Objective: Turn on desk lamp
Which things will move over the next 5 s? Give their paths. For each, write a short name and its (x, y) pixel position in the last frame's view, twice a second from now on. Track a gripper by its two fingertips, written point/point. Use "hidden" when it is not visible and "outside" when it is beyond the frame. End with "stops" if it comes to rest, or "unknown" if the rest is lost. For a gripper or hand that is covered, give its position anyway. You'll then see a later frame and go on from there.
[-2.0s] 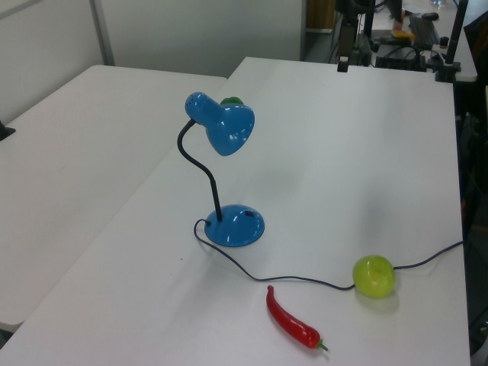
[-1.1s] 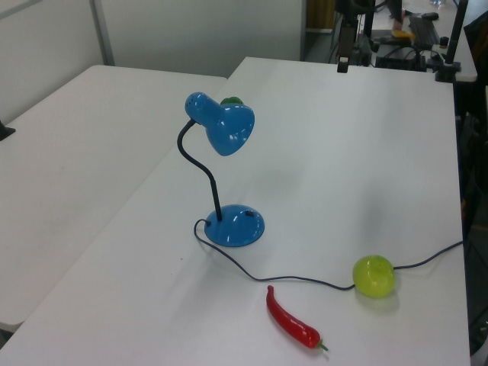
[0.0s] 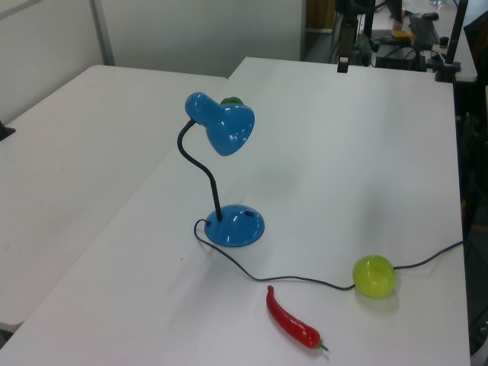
gripper: (345, 58)/(342, 72) (343, 66)/(342, 75) (341, 75)/(341, 75) (339, 82)/(339, 83) (334, 102)/(334, 103) (320, 126)/(320, 127) (302, 145)/(302, 145) (303, 159)/(303, 159) (298, 167)/(298, 168) (276, 180)/(276, 180) (263, 196)/(263, 196)

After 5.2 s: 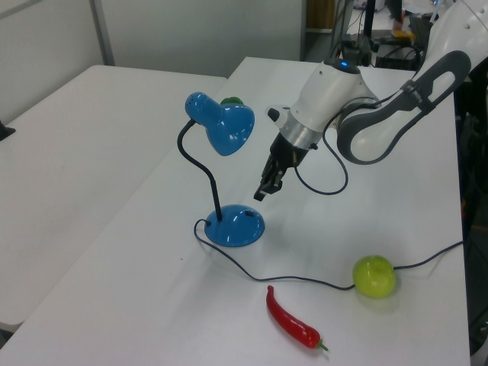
gripper: (257, 198)/(257, 199) (250, 202)/(250, 202) (250, 209)/(250, 210) (247, 211)/(247, 211) (247, 212)/(246, 212) (244, 212)/(244, 212) (249, 210)/(249, 211) (290, 193)/(290, 194) (331, 136)/(327, 151) (363, 74)/(354, 89) (363, 47)/(352, 58)

